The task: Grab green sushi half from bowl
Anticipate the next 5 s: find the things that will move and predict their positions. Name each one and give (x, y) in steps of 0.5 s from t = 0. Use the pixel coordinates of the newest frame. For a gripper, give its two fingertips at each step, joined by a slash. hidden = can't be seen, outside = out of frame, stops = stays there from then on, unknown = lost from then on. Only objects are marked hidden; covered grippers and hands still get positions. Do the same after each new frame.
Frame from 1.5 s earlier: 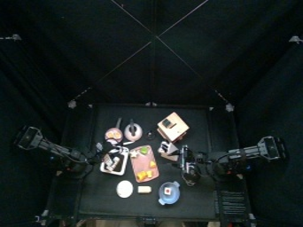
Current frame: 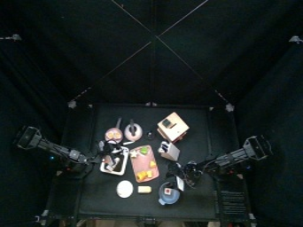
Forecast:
robot's right gripper: (165, 188)/(164, 178) (161, 187)/(163, 181) (157, 181)/(160, 177) (160, 184)/(160, 175) (159, 173)/(159, 163) (159, 170)/(157, 158) (158, 171)/(156, 158) (159, 169)/(157, 156) (162, 175)/(163, 163) (168, 192)/(167, 181) (167, 198)/(168, 186)

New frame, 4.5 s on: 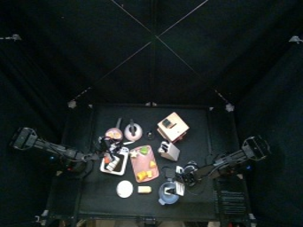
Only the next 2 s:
robot's right gripper: (168, 192)/(167, 180) (167, 198)/(168, 186) stops

